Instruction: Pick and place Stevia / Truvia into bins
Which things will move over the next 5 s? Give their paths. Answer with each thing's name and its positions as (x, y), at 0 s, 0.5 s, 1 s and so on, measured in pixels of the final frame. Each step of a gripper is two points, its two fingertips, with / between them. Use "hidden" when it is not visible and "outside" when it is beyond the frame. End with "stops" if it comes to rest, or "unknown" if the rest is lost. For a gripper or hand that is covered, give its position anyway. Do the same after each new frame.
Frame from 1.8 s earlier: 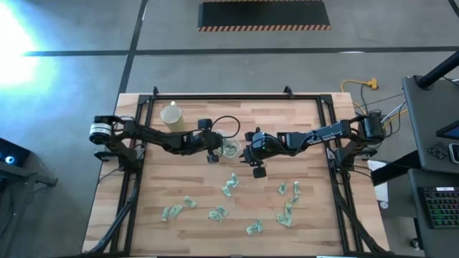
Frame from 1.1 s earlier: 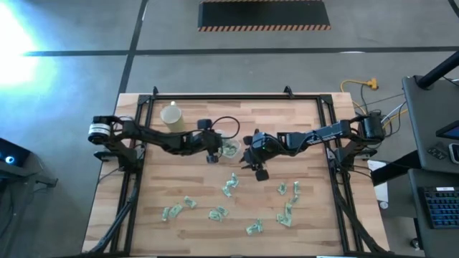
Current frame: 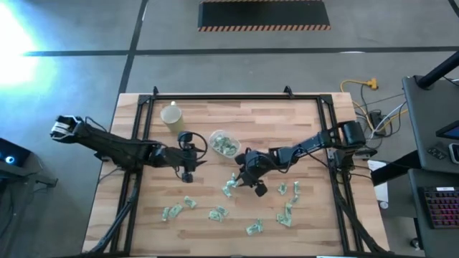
green sweetener packet: (231, 183) (231, 183) (231, 184) (231, 177) (231, 158) (231, 143) stops
robot's right gripper: (238, 185)/(236, 181) (237, 185)/(235, 182) (234, 185)/(232, 183) (234, 183)/(234, 183) (231, 158)/(231, 158) (232, 143)/(232, 143) (232, 144)/(232, 144) (232, 146)/(232, 141) (243, 158)/(242, 153) (264, 176)/(263, 172) (283, 185)/(283, 183)

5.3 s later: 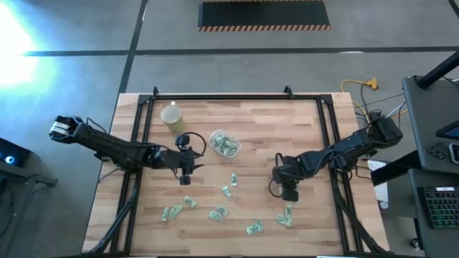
green sweetener packet: (283, 188) (283, 188) (283, 188) (283, 188) (283, 188) (282, 187) (271, 175) (250, 153) (237, 139) (230, 138) (228, 140)
robot's left gripper: (203, 156)/(203, 163) (203, 156)/(203, 163) (203, 156)/(203, 163) (203, 156)/(203, 163) (203, 156)/(203, 163) (203, 156)/(203, 163) (203, 156)/(203, 163) (203, 156)/(203, 163) (203, 156)/(203, 164) (200, 184)/(199, 191) (191, 198)/(190, 205)
robot's right gripper: (283, 185)/(283, 183) (282, 189)/(282, 186) (283, 186)/(283, 183) (284, 186)/(285, 180) (284, 186)/(285, 181) (284, 182)/(284, 182) (273, 172)/(273, 172) (248, 144)/(248, 144) (236, 134)/(236, 134) (228, 135)/(228, 135) (228, 135)/(228, 135)

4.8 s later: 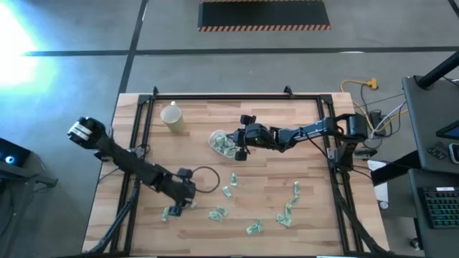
green sweetener packet: (190, 202) (190, 202) (190, 202) hidden hidden hidden (223, 145) stops
robot's left gripper: (194, 195)/(192, 202) (191, 198)/(189, 205) (191, 198)/(189, 205) (190, 198)/(189, 202) (194, 197)/(194, 197) (208, 170)/(208, 171) (218, 146)/(218, 147) (219, 135)/(219, 136) (223, 136)/(223, 137) stops
robot's right gripper: (228, 136)/(228, 136) (229, 136)/(229, 136) (229, 140)/(229, 137) (234, 141)/(234, 137) (250, 150)/(250, 148) (268, 171)/(268, 168) (269, 176)/(269, 173) (269, 176)/(269, 173) (269, 176)/(269, 173) (273, 180)/(273, 177) (293, 195)/(293, 192)

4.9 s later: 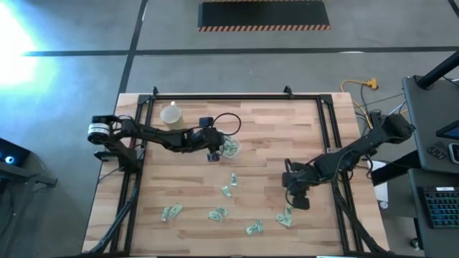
green sweetener packet: hidden hidden hidden hidden hidden hidden hidden hidden (259, 152) (245, 147) (227, 142)
robot's left gripper: (222, 133)/(223, 139) (222, 134)/(223, 139) (222, 134)/(223, 139) (222, 134)/(223, 139) (222, 134)/(223, 139) (222, 134)/(223, 139) (222, 134)/(223, 139) (222, 134)/(223, 139) (216, 136)/(217, 142) (199, 155)/(200, 161) (195, 165)/(195, 171)
robot's right gripper: (290, 194)/(290, 191) (294, 192)/(294, 190) (297, 188)/(298, 186) (297, 187)/(298, 185) (297, 182)/(298, 179) (298, 182)/(300, 177) (299, 180)/(299, 180) (286, 172)/(286, 172) (263, 153)/(263, 153) (245, 147)/(245, 147) (229, 141)/(229, 141)

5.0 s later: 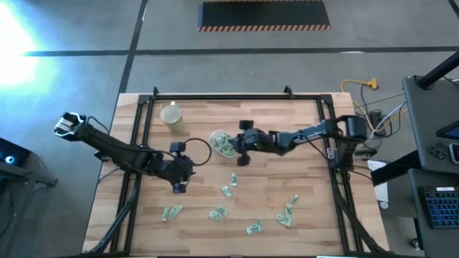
green sweetener packet: (175, 210) (175, 210) (175, 210) (175, 210) hidden hidden hidden hidden hidden (207, 157) (222, 142)
robot's left gripper: (195, 165)/(195, 171) (196, 165)/(196, 171) (191, 175)/(192, 182) (182, 200)/(182, 206) (175, 206)/(177, 212) (176, 208)/(178, 214) (175, 208)/(177, 214) (180, 211)/(180, 211) (196, 192)/(196, 193) (205, 156)/(205, 156) (216, 140)/(216, 141)
robot's right gripper: (229, 141)/(229, 141) (230, 143)/(230, 141) (234, 148)/(233, 142) (242, 158)/(241, 152) (248, 166)/(246, 160) (249, 166)/(247, 161) (249, 166)/(248, 161) (249, 166)/(248, 161) (248, 166)/(248, 161) (248, 165)/(248, 161) (251, 169)/(250, 165)

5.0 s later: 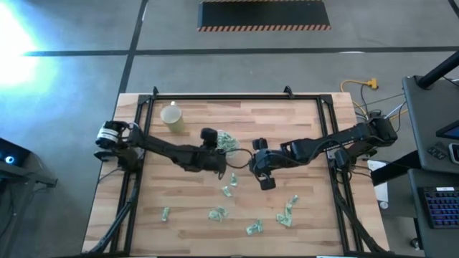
robot's left gripper: (216, 140)/(216, 141) (218, 134)/(218, 134) (220, 134)/(220, 137) (211, 135)/(211, 139) (206, 144)/(207, 148) stops
robot's right gripper: (251, 169)/(250, 165) (252, 173)/(251, 169) (252, 173)/(251, 169) (255, 175)/(254, 172) (273, 195)/(272, 192) (289, 207)/(289, 204) (292, 202)/(292, 198) (295, 202)/(295, 193) (295, 200)/(295, 194) (295, 197)/(295, 197) (279, 178)/(279, 178)

